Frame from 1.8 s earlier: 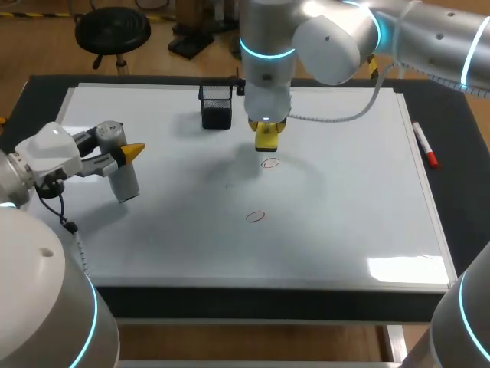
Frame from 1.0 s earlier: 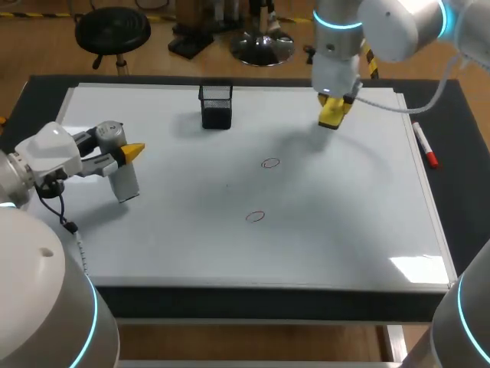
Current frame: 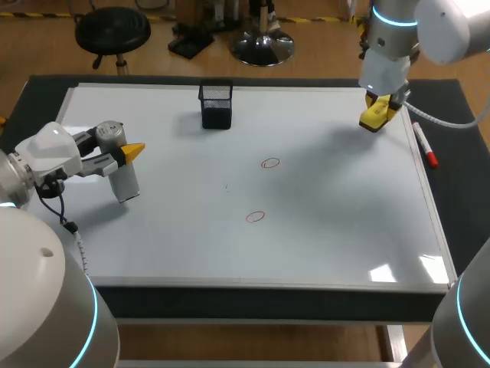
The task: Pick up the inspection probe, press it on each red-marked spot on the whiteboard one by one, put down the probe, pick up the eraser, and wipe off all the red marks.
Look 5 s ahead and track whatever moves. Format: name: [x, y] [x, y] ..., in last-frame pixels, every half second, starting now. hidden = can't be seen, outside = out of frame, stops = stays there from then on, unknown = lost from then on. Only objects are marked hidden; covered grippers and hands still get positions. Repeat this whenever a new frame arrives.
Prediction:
grey cylindrical inspection probe: [118, 162] [118, 162] [118, 162] [129, 158] [160, 149] [198, 143] [231, 131] [259, 123] [270, 123] [271, 126] [270, 130]
robot's left gripper: [125, 135] [125, 135] [125, 135] [131, 133] [171, 124] [210, 121] [246, 109] [276, 103] [286, 104] [286, 109] [286, 111]

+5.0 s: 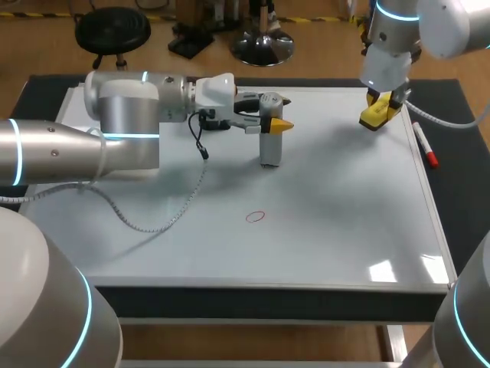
grey cylindrical inspection probe: [270, 130] [270, 130] [270, 130] [269, 117] [266, 101] [264, 86] [262, 72] [260, 57] [258, 43] stops
robot's left gripper: [286, 111] [286, 111] [286, 111] [287, 111] [282, 95] [278, 69] [278, 48] [273, 34] [273, 26] [277, 25] [277, 25]

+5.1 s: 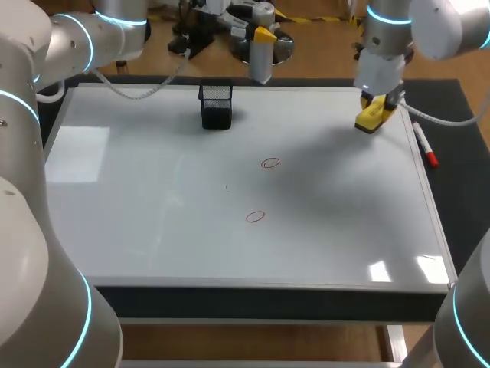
yellow whiteboard eraser: [374, 115] [343, 123] [313, 131] [294, 137] [285, 146] [267, 157] [257, 161] [266, 163] [282, 165] [292, 162] [315, 150]
robot's right gripper: [377, 113] [331, 122] [296, 132] [296, 132] [286, 140] [265, 154] [255, 156] [262, 159] [283, 161] [293, 157] [316, 145]

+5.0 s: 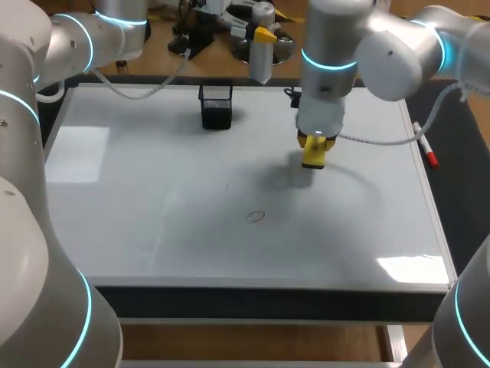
grey cylindrical inspection probe: [262, 43] [262, 43] [262, 43] [262, 44] [264, 50] [265, 56] [266, 67] [265, 96] [263, 125] [260, 153] [259, 171]
yellow whiteboard eraser: [315, 150] [341, 148] [366, 151] [371, 153] stops
robot's left gripper: [277, 25] [277, 25] [277, 25] [277, 25] [277, 25] [281, 34] [280, 54] [277, 85] [275, 118] [274, 147] [272, 164]
robot's right gripper: [316, 145] [342, 143] [369, 149] [373, 151] stops

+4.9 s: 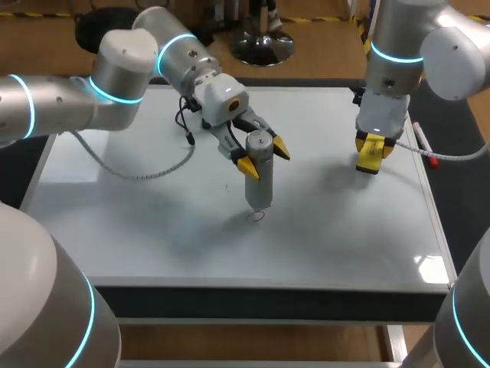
grey cylindrical inspection probe: [259, 170] [257, 175] [256, 179] [255, 184] [254, 185] [254, 186] [253, 187] [243, 168] [234, 148] [202, 130] [174, 124]
robot's left gripper: [273, 162] [270, 173] [270, 178] [270, 176] [269, 178] [267, 181] [266, 181] [267, 174] [246, 141] [212, 118] [184, 115]

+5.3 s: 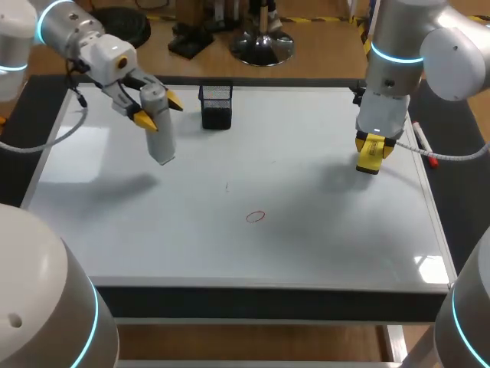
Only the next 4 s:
grey cylindrical inspection probe: [158, 123] [146, 127] stops
yellow whiteboard eraser: [371, 153] [371, 153] [370, 154] [349, 166] [316, 186] [284, 204] [259, 211] [256, 213] [254, 215]
robot's left gripper: [168, 114] [155, 116] stops
robot's right gripper: [373, 151] [373, 151] [373, 151] [353, 159] [318, 181] [282, 200] [257, 206] [248, 208] [248, 210]

